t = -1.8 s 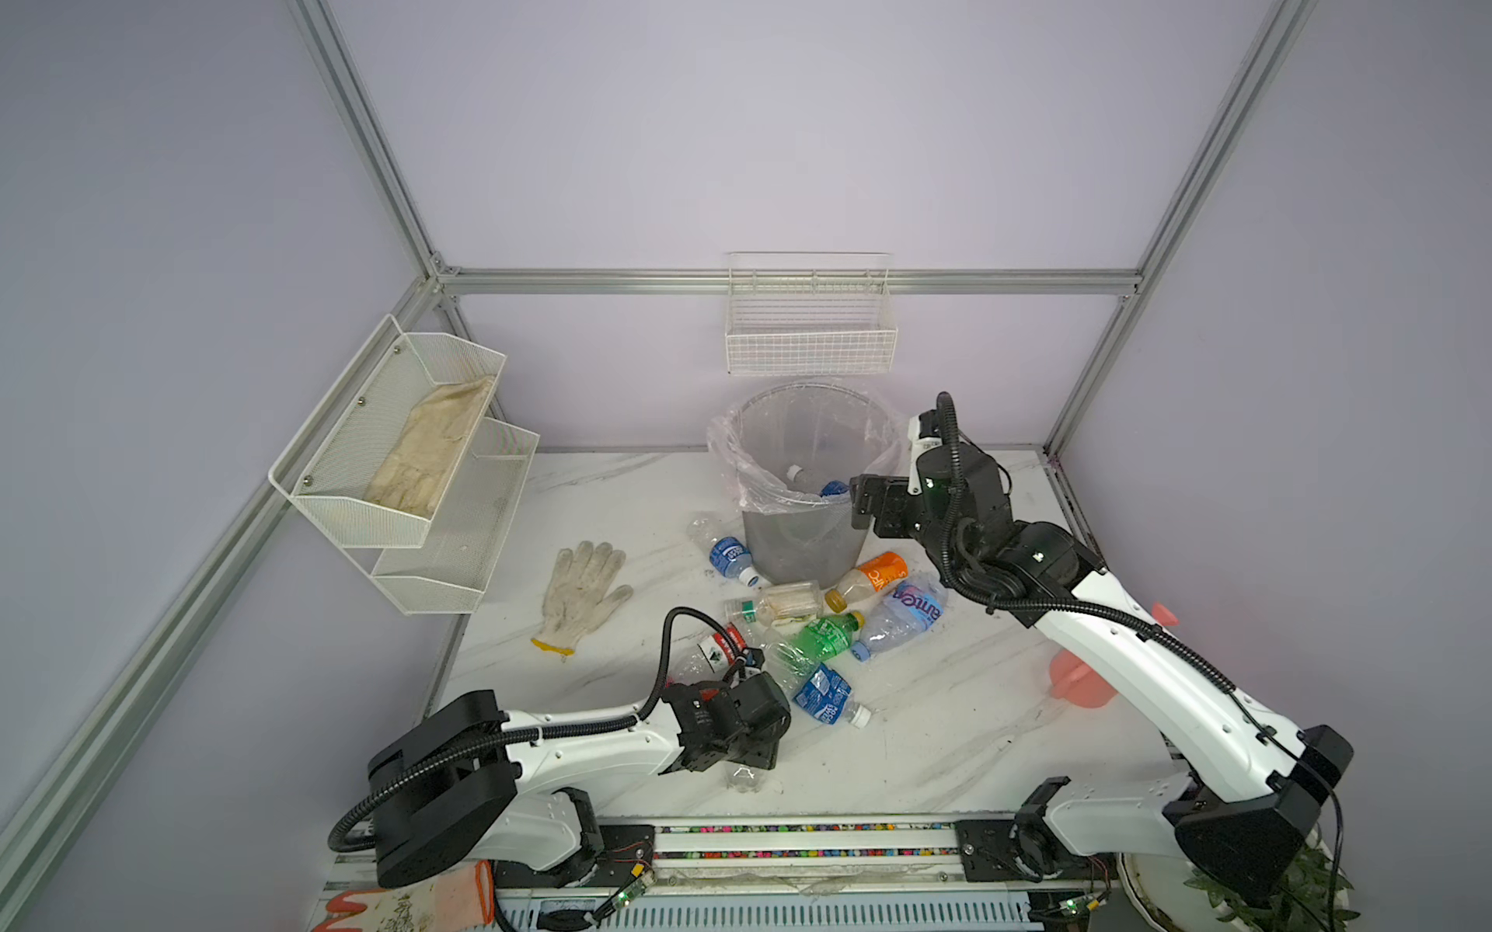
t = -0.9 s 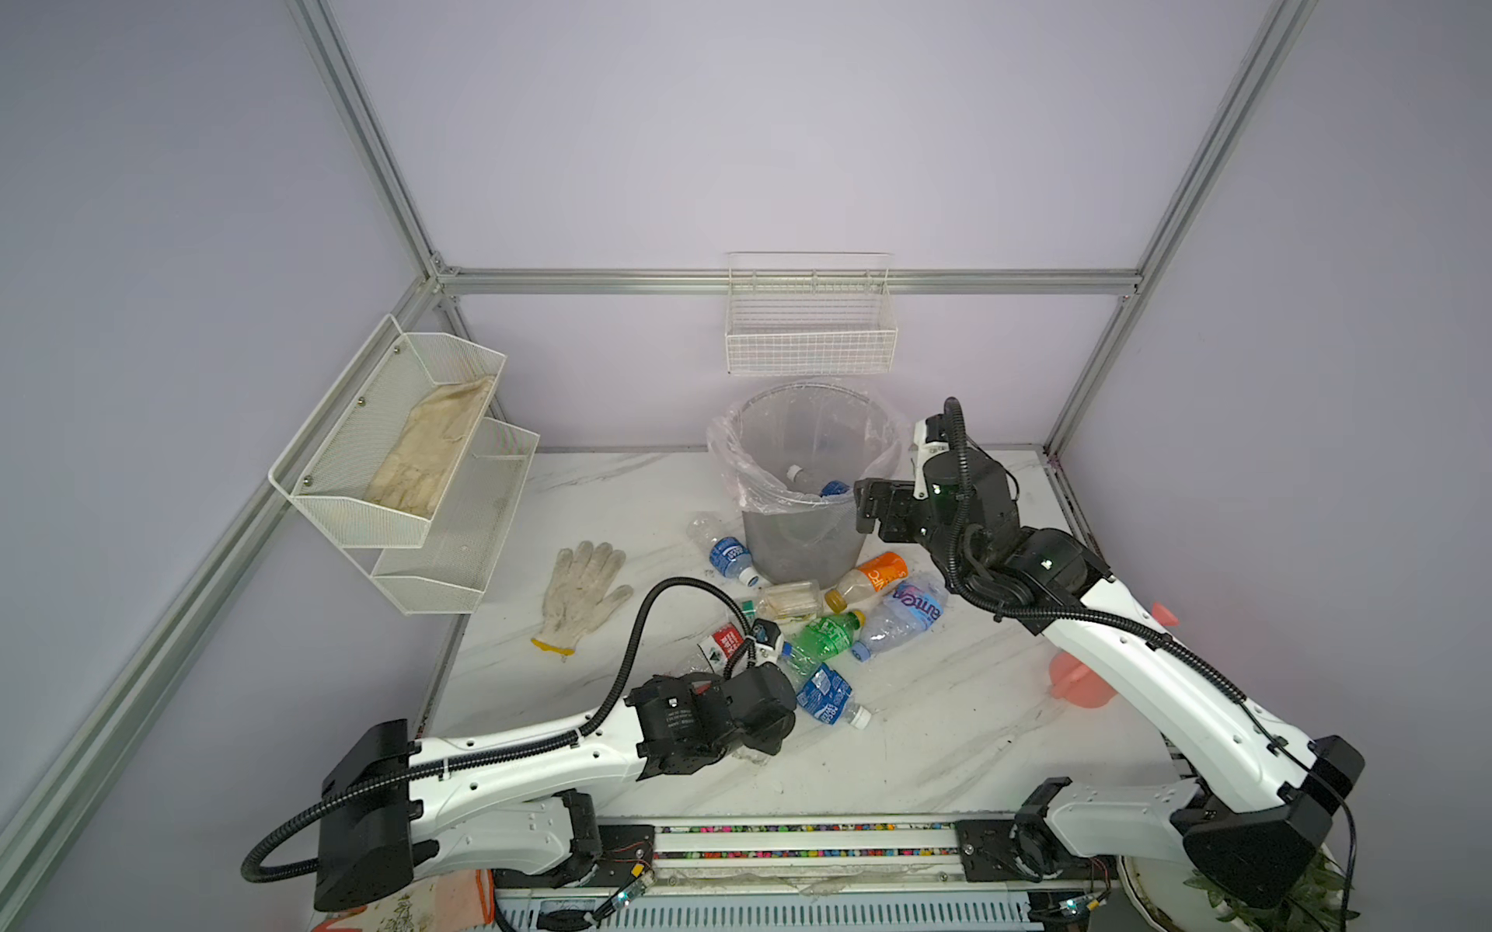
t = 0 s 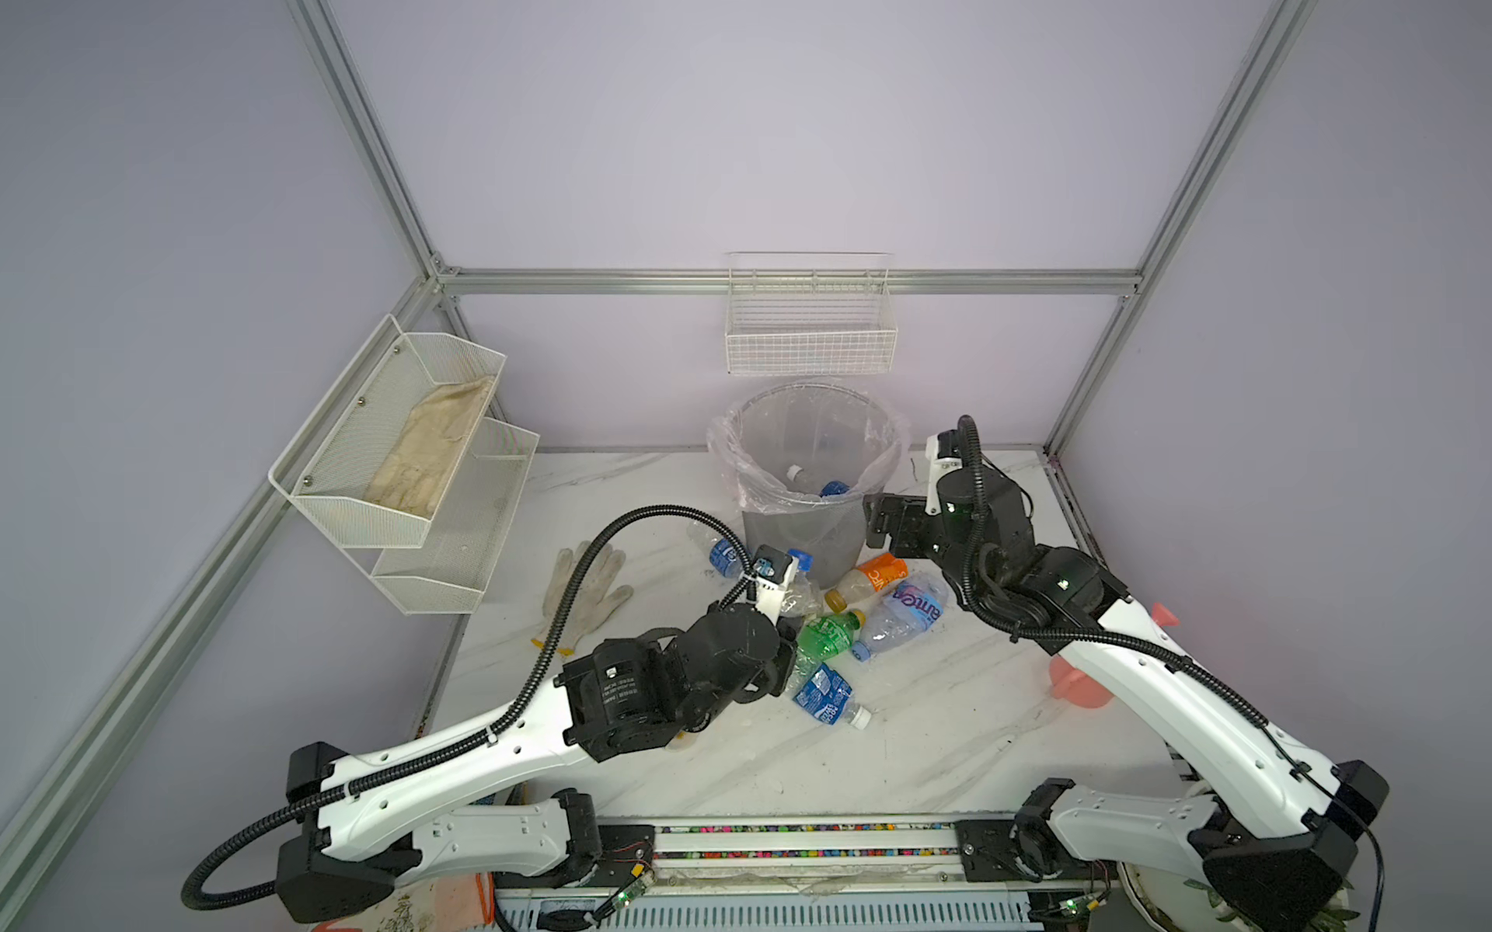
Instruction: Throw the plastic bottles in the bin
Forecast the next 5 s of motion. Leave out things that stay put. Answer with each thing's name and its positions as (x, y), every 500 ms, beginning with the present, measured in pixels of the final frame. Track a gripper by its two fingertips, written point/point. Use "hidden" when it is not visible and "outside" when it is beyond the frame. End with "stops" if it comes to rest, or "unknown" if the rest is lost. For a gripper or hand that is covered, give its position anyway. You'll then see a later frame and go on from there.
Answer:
clear bottle with blue cap: (774, 617) (797, 548) (800, 485) (799, 430) (821, 394) (816, 397) (826, 477) (828, 494) stops
robot's left gripper: (774, 606)/(801, 621) (792, 533)/(822, 553) (795, 469)/(828, 491) (797, 414)/(835, 438) (814, 369)/(849, 391) (786, 377)/(837, 401) (750, 338)/(832, 371) (732, 369)/(812, 403) (695, 411)/(775, 442) (690, 455)/(762, 481) (688, 496)/(755, 516)
robot's right gripper: (866, 499)/(930, 503) (873, 506)/(936, 511) (873, 506)/(936, 512) (872, 507)/(935, 513) (870, 508)/(933, 513) (872, 508)/(935, 514) (877, 510)/(940, 516) (875, 512)/(938, 518) (869, 515)/(932, 519) (861, 523)/(923, 519) (842, 553)/(899, 540)

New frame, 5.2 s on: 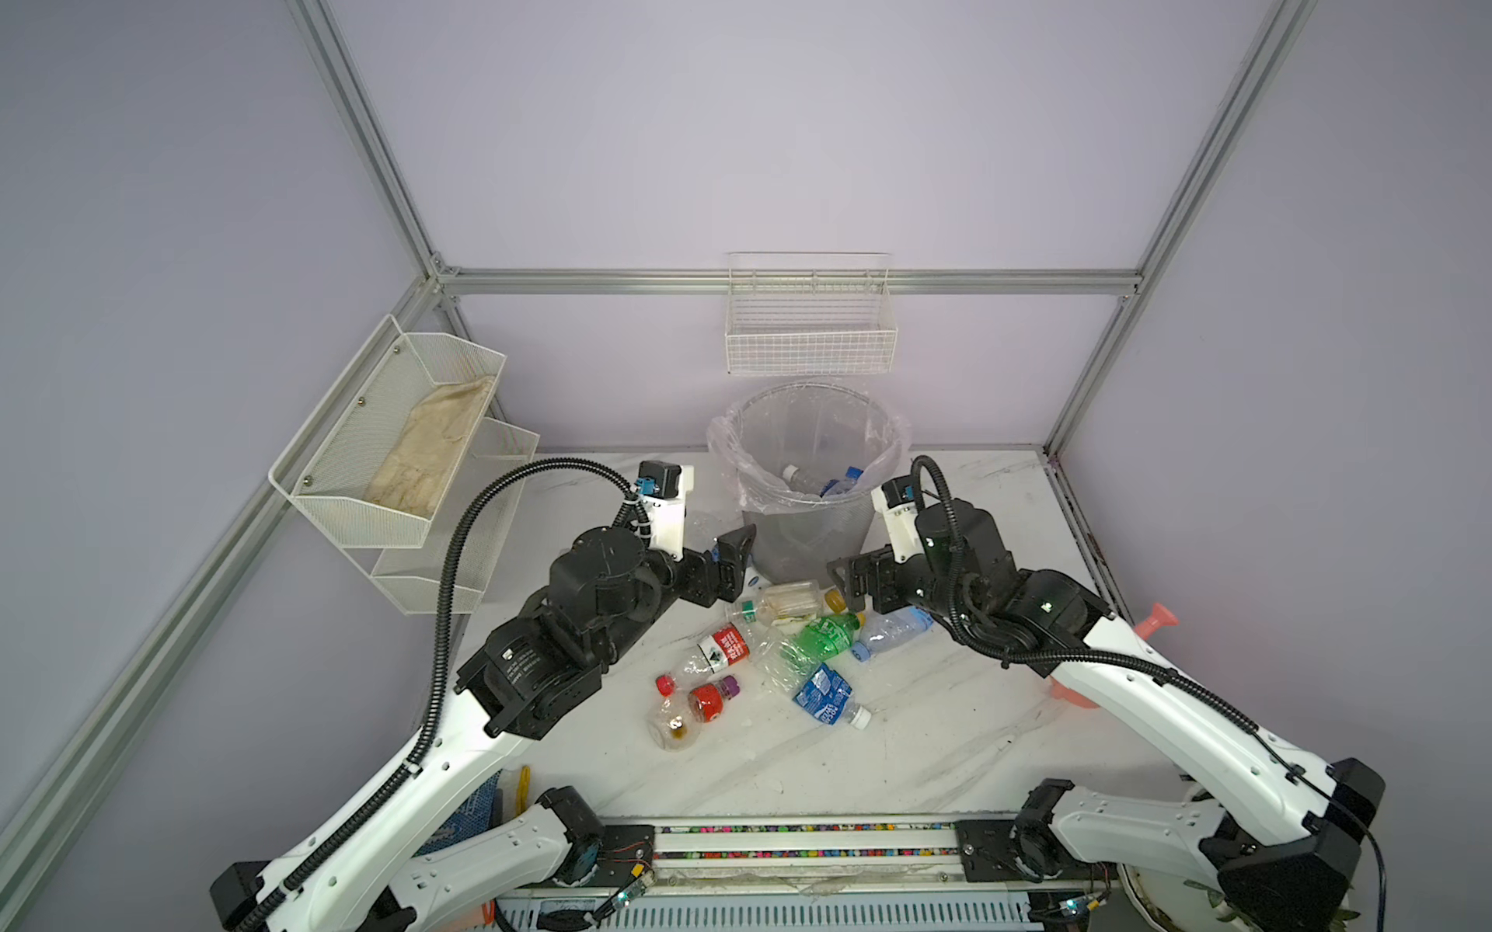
robot's left gripper: (688, 510)/(754, 529) (678, 546)/(738, 555) (660, 568)/(713, 566) (667, 558)/(711, 547) (676, 559)/(716, 544) (693, 550)/(729, 534) (701, 546)/(735, 530) (704, 552)/(736, 537) (709, 543)/(732, 531) (700, 558)/(731, 544) (695, 554)/(720, 543)
robot's right gripper: (829, 568)/(885, 551) (807, 608)/(857, 585) (795, 644)/(841, 616) (791, 656)/(837, 627) (794, 659)/(840, 630) (795, 660)/(842, 631) (793, 658)/(839, 628) stops

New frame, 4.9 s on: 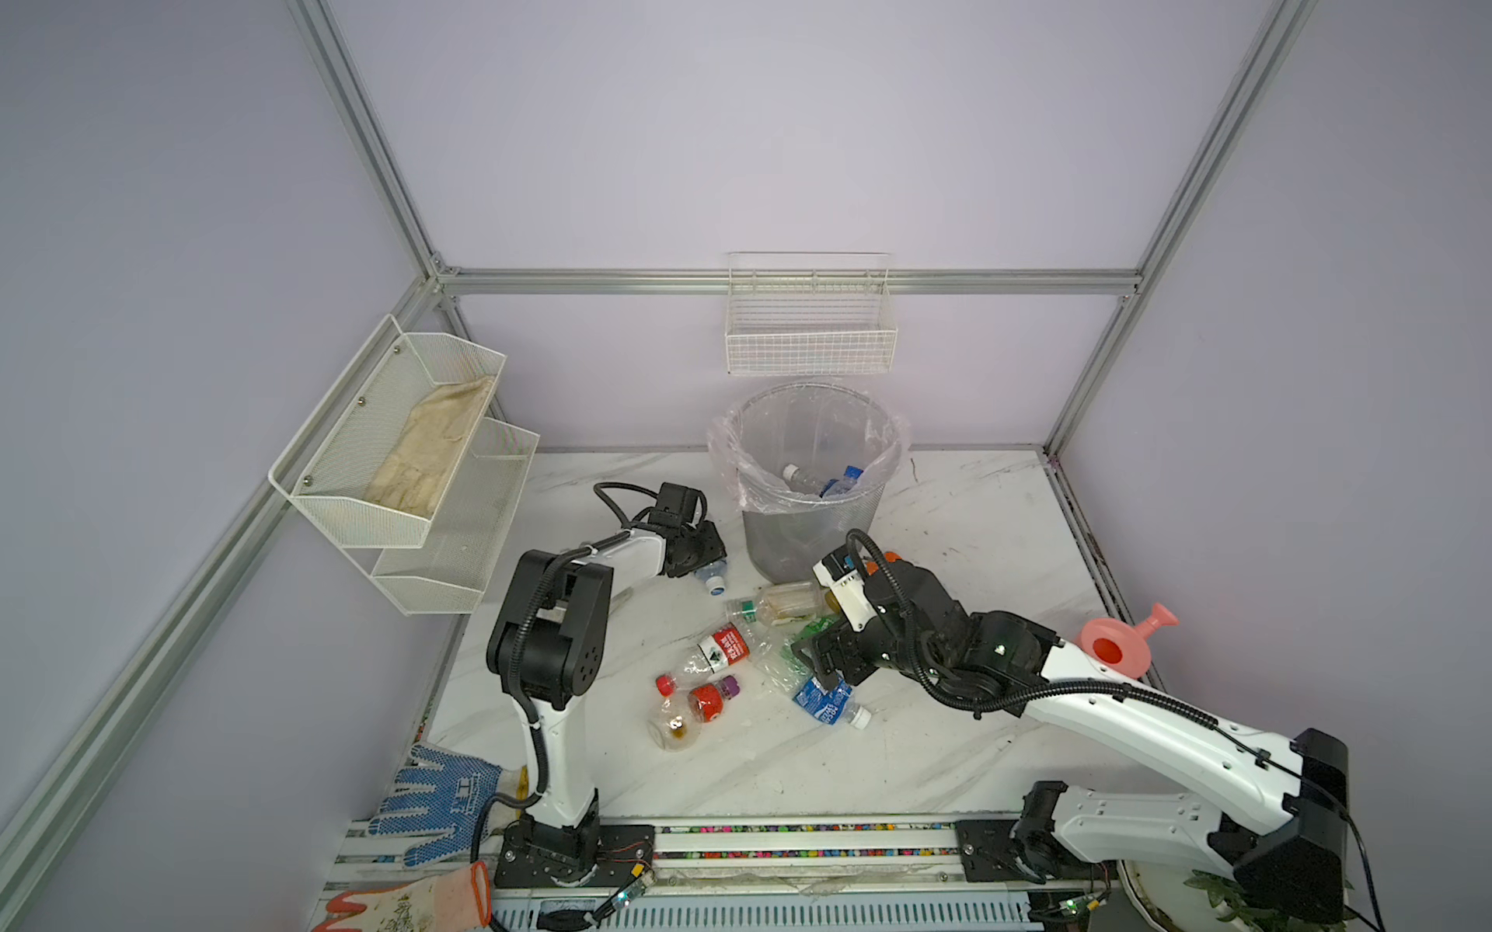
blue-label bottle with white cap: (706, 552) (694, 498) (683, 459) (694, 420) (712, 402) (730, 386) (786, 359) (819, 386) (820, 453) (821, 494) (821, 494)
robot's left gripper: (697, 556)/(722, 545) (678, 496)/(705, 485) (664, 452)/(695, 444) (680, 411)/(716, 410) (704, 387)/(744, 395) (718, 363)/(763, 379) (765, 333)/(809, 348) (777, 369)/(845, 389) (705, 322)/(793, 349) (675, 387)/(759, 419) (677, 461)/(749, 505)
robot's right gripper: (793, 649)/(839, 617) (798, 639)/(843, 606) (808, 631)/(852, 599) (817, 622)/(861, 592) (819, 619)/(863, 590) (817, 618)/(862, 589) (818, 616)/(864, 587) (825, 614)/(870, 585) (822, 614)/(868, 585) (810, 625)/(857, 598) (802, 640)/(849, 613)

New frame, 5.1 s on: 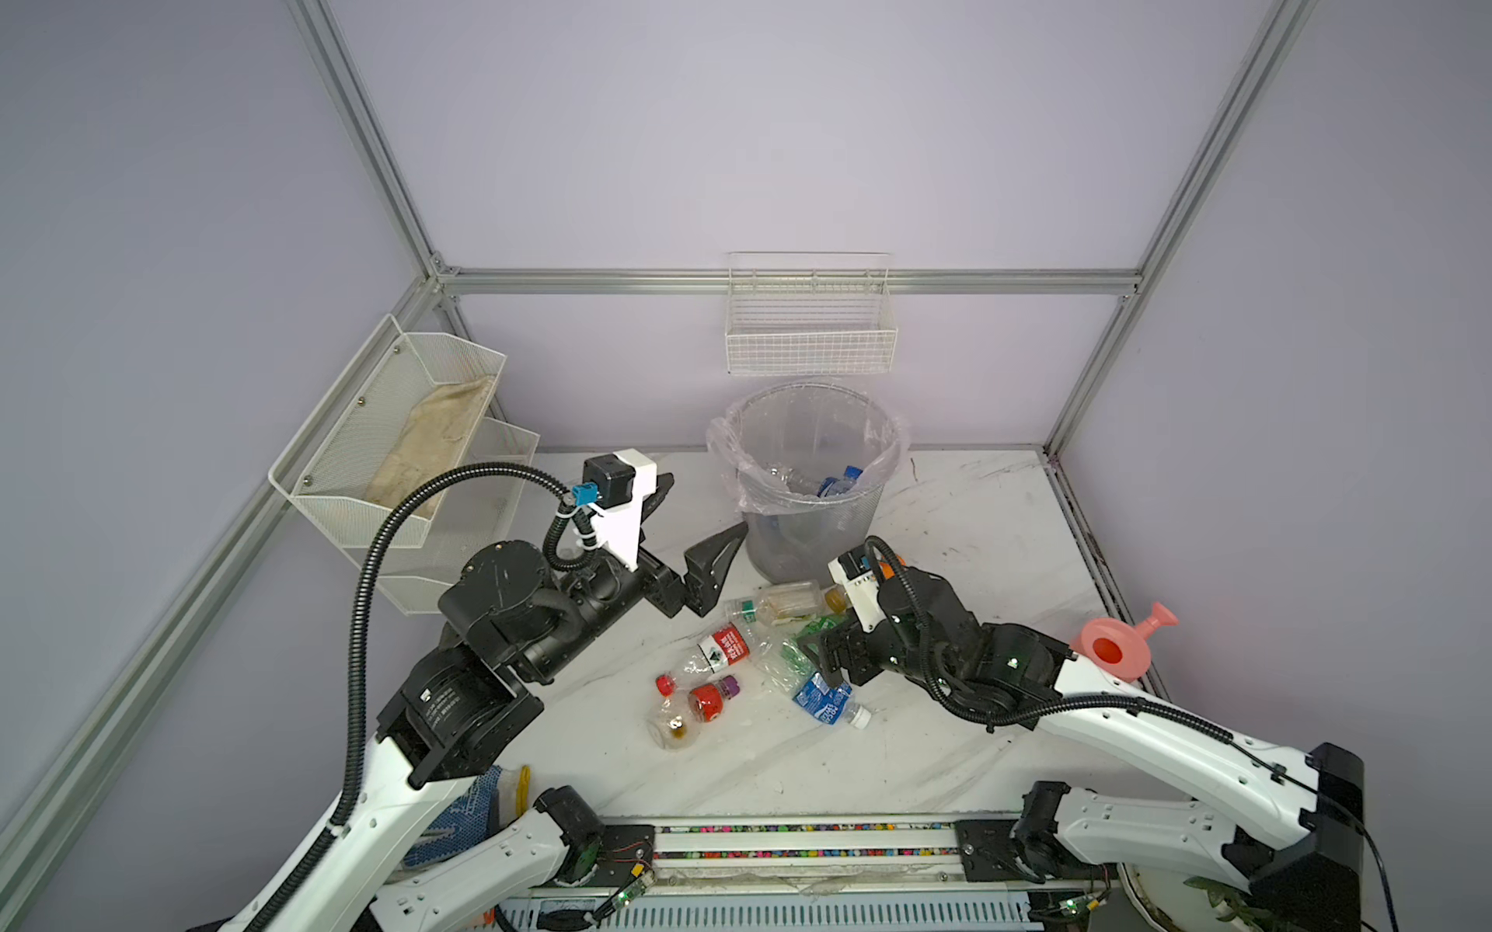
blue-label bottle with white cap: (814, 687) (814, 687) (814, 687) (814, 687) (814, 688) (813, 690) (806, 683) (795, 636) (800, 529) (811, 444) (848, 390)
robot's left gripper: (676, 479)/(745, 525) (677, 537)/(737, 586) (687, 554)/(744, 604) (689, 586)/(741, 630) (688, 606)/(738, 643) (696, 618)/(744, 652) stops
robot's right gripper: (799, 643)/(847, 615) (795, 662)/(842, 633) (791, 678)/(837, 649) (789, 694)/(833, 664) (788, 702)/(830, 674) (794, 702)/(829, 680) (795, 702)/(826, 682) (776, 651)/(810, 631) (771, 546)/(810, 526) (774, 465)/(818, 443) (808, 406)/(857, 386)

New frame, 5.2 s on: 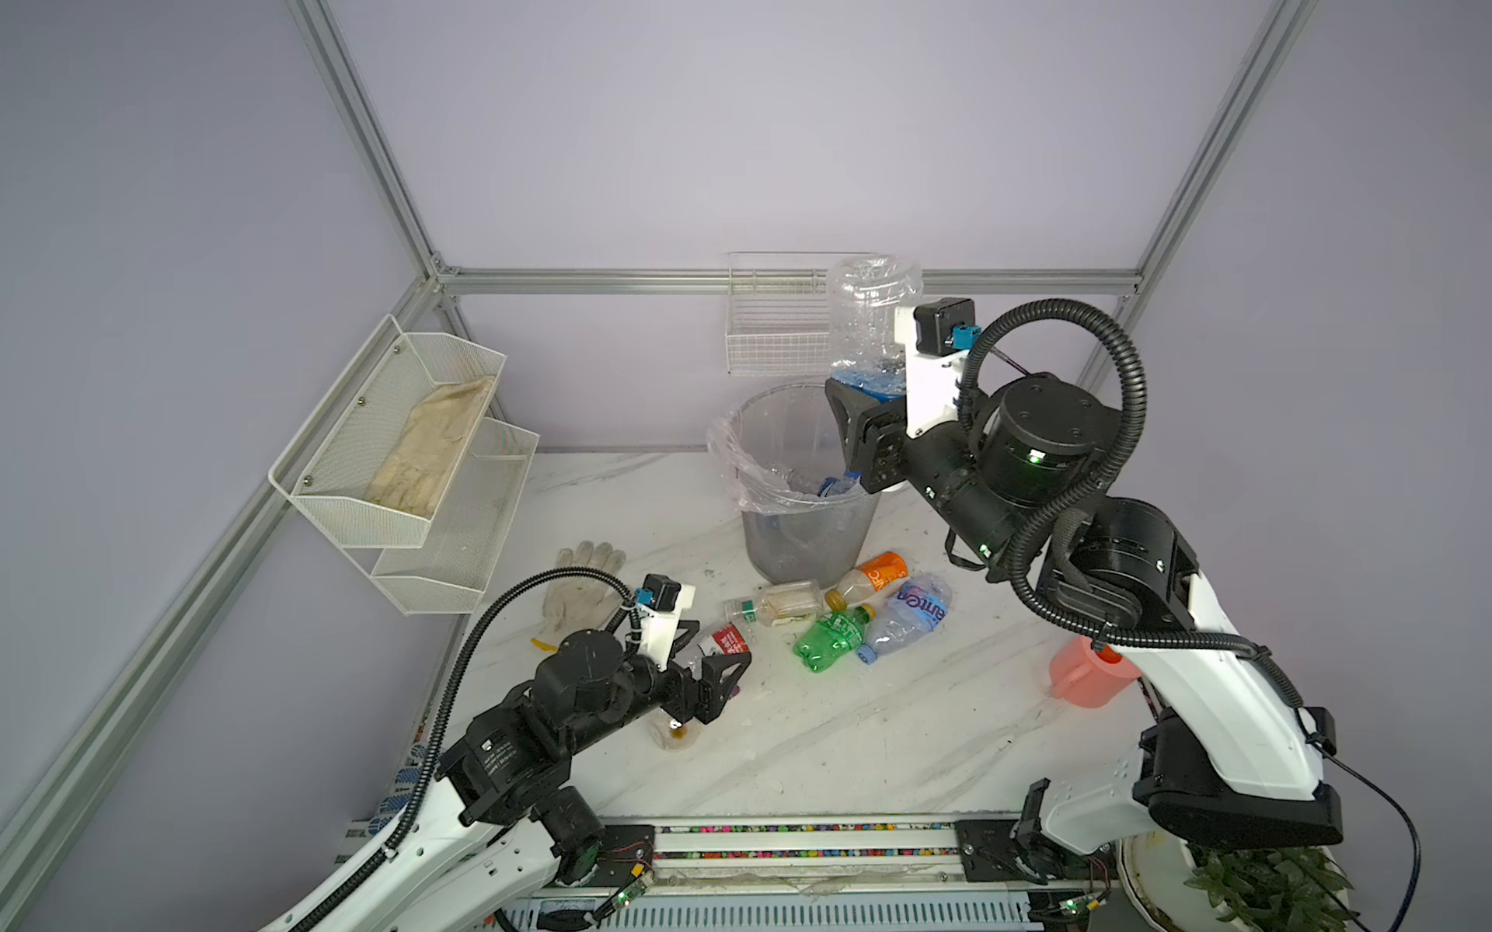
blue-label bottle with white cap: (821, 494) (818, 495) (816, 496) (796, 524) stops
blue-label bottle with white cap: (874, 366) (844, 418) (813, 471) stops
red-label bottle with purple cap: (697, 708) (697, 708) (697, 708) (697, 708) (697, 708) (697, 708) (697, 708) (697, 708) (704, 719) (714, 732) (725, 736)
robot's left gripper: (702, 626)/(750, 656) (702, 627)/(750, 657) (700, 626)/(748, 657) (701, 627)/(751, 654) (696, 643)/(749, 665) (693, 658)/(747, 677) (683, 669)/(740, 682) (679, 679)/(735, 690) (681, 694)/(735, 705) (692, 718)/(743, 734) (711, 717)/(743, 730)
robot's right gripper: (826, 387)/(877, 368) (816, 352)/(863, 340) (817, 364)/(891, 349) (831, 396)/(902, 380) (844, 411)/(916, 394) (849, 412)/(921, 395) (853, 425)/(924, 407) (853, 435)/(924, 416) (860, 440)/(931, 420) (865, 436)/(937, 417) (872, 441)/(944, 422)

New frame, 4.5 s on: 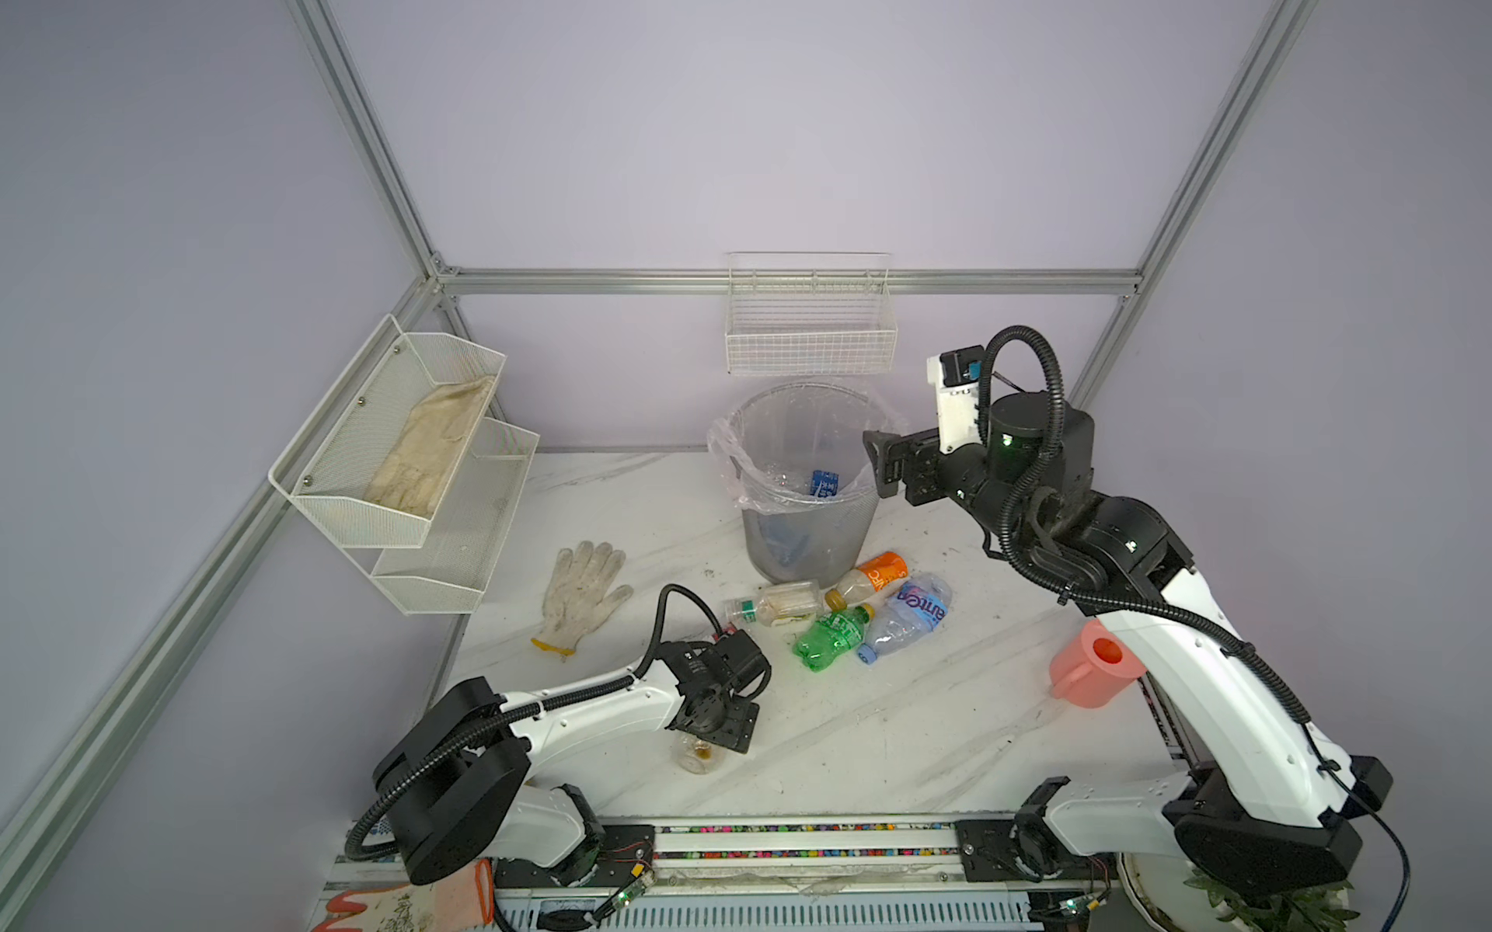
red-label bottle with purple cap: (713, 732) (724, 736) (740, 723) (763, 666) (769, 616) (775, 567) (719, 538) (647, 515) (578, 501) (720, 458) hidden
robot's left gripper: (691, 717)/(742, 733) (711, 717)/(743, 730) (731, 702)/(762, 716) (767, 627)/(799, 645) (777, 577)/(810, 598) (770, 532)/(806, 557) (746, 496)/(786, 524) (668, 454)/(715, 486) (569, 450)/(621, 485) (698, 419)/(749, 450) (776, 399)/(837, 428)
robot's right gripper: (865, 436)/(936, 417) (872, 440)/(944, 422) (876, 447)/(948, 429) (878, 449)/(950, 432) (876, 457)/(947, 440) (865, 476)/(932, 456) (853, 513)/(915, 490) (859, 529)/(920, 506) stops

